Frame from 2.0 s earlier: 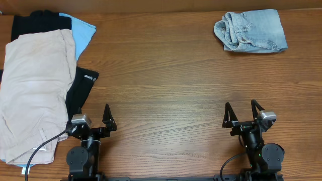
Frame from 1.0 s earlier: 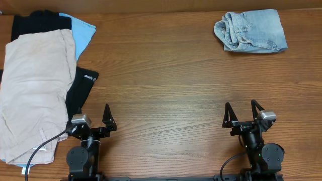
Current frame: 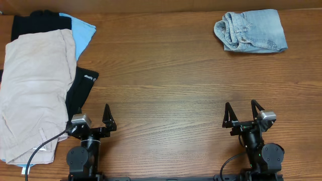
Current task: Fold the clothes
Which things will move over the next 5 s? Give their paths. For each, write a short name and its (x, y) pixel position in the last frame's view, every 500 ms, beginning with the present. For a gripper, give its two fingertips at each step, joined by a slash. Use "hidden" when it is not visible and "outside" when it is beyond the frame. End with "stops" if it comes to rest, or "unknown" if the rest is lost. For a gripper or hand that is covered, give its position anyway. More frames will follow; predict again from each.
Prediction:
beige shorts: (34, 95) (34, 95) (34, 95) (34, 95) (34, 95) (34, 95) (34, 95) (34, 95) (34, 95) (39, 94) (62, 90)
robot's left gripper: (81, 109)/(106, 105) (81, 108)/(106, 105) (79, 109)/(105, 106) (71, 96)/(100, 92) (74, 76)/(103, 71) (46, 78)/(74, 69) (45, 97)/(61, 89) (53, 98)/(61, 95) (55, 101)/(62, 99) (57, 99)/(57, 99) (85, 83)/(85, 82)
robot's right gripper: (227, 103)/(251, 101) (227, 103)/(252, 101) (228, 102)/(253, 99) (235, 98)/(263, 94) (230, 77)/(256, 74) (209, 69)/(229, 69) stops

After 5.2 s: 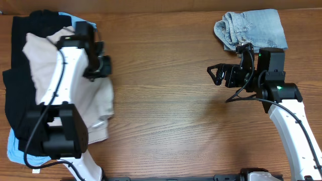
beige shorts: (71, 88) (111, 80) (130, 74) (130, 74) (130, 74) (130, 74) (130, 74) (130, 74) (130, 74) (130, 71) (132, 66)
robot's left gripper: (106, 75)/(106, 75) (142, 62)/(142, 62) (155, 49)/(175, 52) (94, 47)/(118, 42) (100, 57)/(124, 55) (117, 89)/(135, 90) (136, 106)/(149, 110) (142, 113)/(154, 121) (140, 118)/(147, 123) (144, 104)/(145, 104) (160, 27)/(161, 27)
robot's right gripper: (208, 70)/(227, 70) (208, 70)/(227, 70) (204, 73)/(221, 72) (158, 112)/(175, 100) (167, 104)/(183, 95) (192, 86)/(209, 86) (197, 84)/(214, 86) (202, 83)/(220, 86) (210, 81)/(227, 86) (207, 82)/(222, 87) (195, 78)/(207, 82)

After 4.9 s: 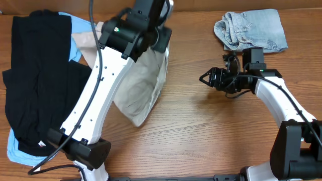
beige shorts: (129, 68) (139, 62) (141, 61) (142, 52) (155, 49) (172, 48) (180, 62) (178, 94) (176, 101) (173, 81) (172, 78)
robot's left gripper: (159, 35)/(159, 35) (162, 16)/(162, 16) (161, 14)/(162, 14) outside outside (92, 3)/(93, 3) (56, 15)/(57, 15) (47, 66)/(48, 66) (75, 60)/(76, 60) (106, 34)/(107, 34) (103, 7)/(128, 7)
robot's right gripper: (200, 79)/(212, 84) (171, 76)/(185, 75) (179, 68)/(195, 73) (167, 83)/(172, 85) (193, 76)/(193, 76) (244, 36)/(244, 37) (266, 39)/(266, 39) (292, 90)/(292, 90) (263, 61)/(263, 61) (221, 36)/(221, 36) (201, 7)/(221, 8)

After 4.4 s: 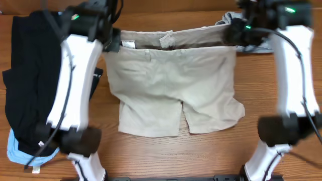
beige shorts: (173, 82) (172, 79) (172, 75) (172, 75) (172, 75) (173, 77) (174, 80) (187, 82) (192, 89) stops
robot's left gripper: (102, 41)/(102, 42) (104, 10)/(128, 10) (92, 3)/(122, 8) (78, 24)/(113, 30) (63, 25)/(98, 28) (80, 33)/(109, 36) (83, 30)/(111, 32) (87, 27)/(115, 30) (116, 45)/(134, 53) (138, 59)/(149, 69) (138, 66)/(139, 67)
robot's right gripper: (227, 39)/(227, 39) (202, 7)/(222, 8) (206, 32)/(229, 36) (212, 49)/(238, 52) (173, 95)/(191, 94) (169, 117)/(180, 115) (181, 125)/(182, 125) (220, 115)/(220, 115) (235, 110)/(247, 118) (235, 106)/(248, 113) (236, 105)/(248, 112)

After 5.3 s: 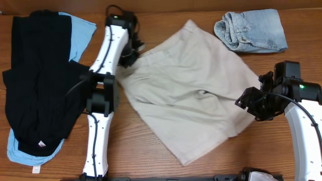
beige shorts: (187, 90) (167, 89) (158, 88) (161, 89) (164, 89) (165, 89) stops
robot's left gripper: (125, 66)/(125, 66) (93, 76)/(93, 76) (97, 76)/(97, 76) (97, 76)/(98, 76) (98, 76)/(101, 76) (108, 29)/(131, 38) (139, 17)/(157, 28) (139, 36)/(152, 43) (144, 33)/(153, 38) (147, 37)/(151, 39) (146, 30)/(147, 30)
robot's right gripper: (236, 103)/(247, 110) (226, 98)/(237, 104) (201, 118)/(211, 122) (208, 122)/(208, 122) (216, 122)/(224, 127) (220, 97)/(236, 104) stops

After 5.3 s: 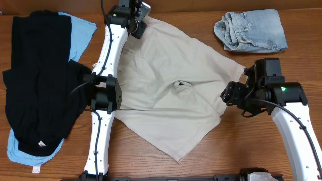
beige shorts: (166, 86) (166, 85) (166, 85) (166, 85) (158, 82) (145, 75) (142, 76) stops
robot's left gripper: (136, 26)/(138, 28) (96, 29)/(115, 34) (113, 45)/(129, 50) (121, 53)/(136, 58) (126, 55)/(141, 61) (99, 57)/(118, 57) (90, 70)/(111, 66) (75, 32)/(101, 29) (40, 32)/(81, 30) (47, 78)/(83, 71) (58, 79)/(90, 72)
robot's right gripper: (222, 96)/(238, 103) (218, 88)/(234, 94) (215, 83)/(231, 90) (215, 83)/(231, 90) (215, 83)/(231, 90) (215, 82)/(231, 89) (215, 80)/(232, 87) (227, 70)/(252, 78) (205, 100)/(226, 106) (176, 126)/(192, 128) (177, 131)/(185, 132)

